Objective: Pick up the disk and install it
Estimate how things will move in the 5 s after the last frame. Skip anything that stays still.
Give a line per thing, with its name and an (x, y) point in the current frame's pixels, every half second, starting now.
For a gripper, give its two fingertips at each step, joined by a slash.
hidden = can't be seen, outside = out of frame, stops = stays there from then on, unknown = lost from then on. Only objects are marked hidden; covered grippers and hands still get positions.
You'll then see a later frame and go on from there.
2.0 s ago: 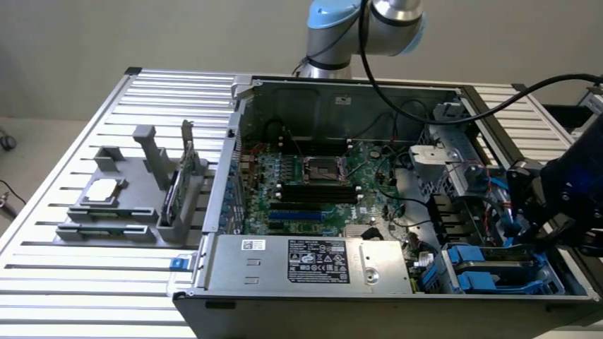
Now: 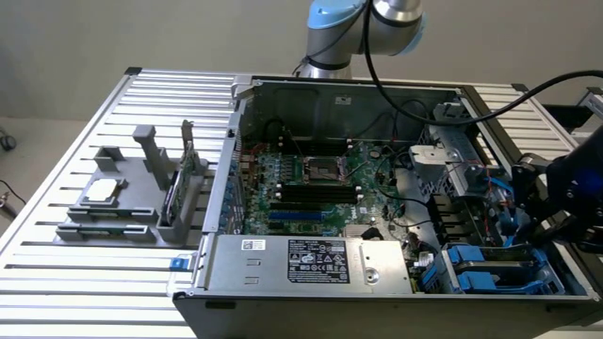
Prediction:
gripper: (542, 241)/(529, 232) (538, 238)/(531, 233) (536, 234)/(530, 229) (529, 226)/(522, 221) (521, 222)/(515, 217) (520, 223)/(514, 218) (516, 223)/(510, 218) (512, 223)/(506, 218) (514, 225)/(508, 219) (517, 226)/(512, 221) (520, 228)/(515, 222)

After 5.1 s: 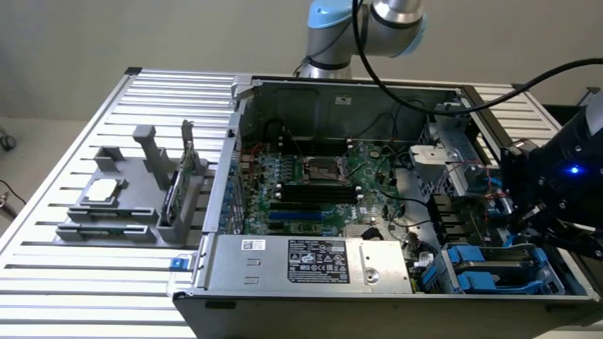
gripper: (521, 228)/(516, 222) (522, 230)/(517, 224) (522, 235)/(517, 229) (518, 238)/(513, 232) (515, 240)/(510, 234) (517, 243)/(512, 237) (518, 246)/(514, 240) (519, 248)/(514, 242) stops

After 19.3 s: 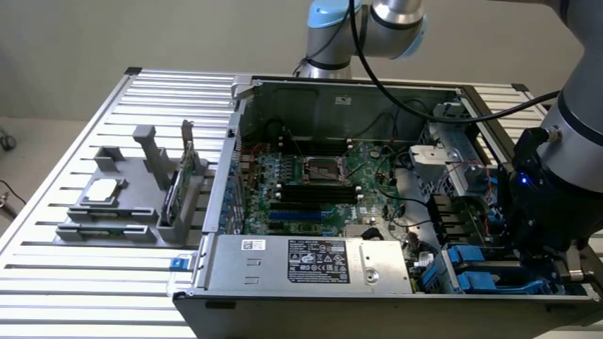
gripper: (515, 253)/(512, 246) (515, 253)/(512, 247) (515, 253)/(512, 247) (519, 258)/(510, 240) (522, 254)/(513, 234) (511, 253)/(502, 234) (502, 253)/(494, 234) stops

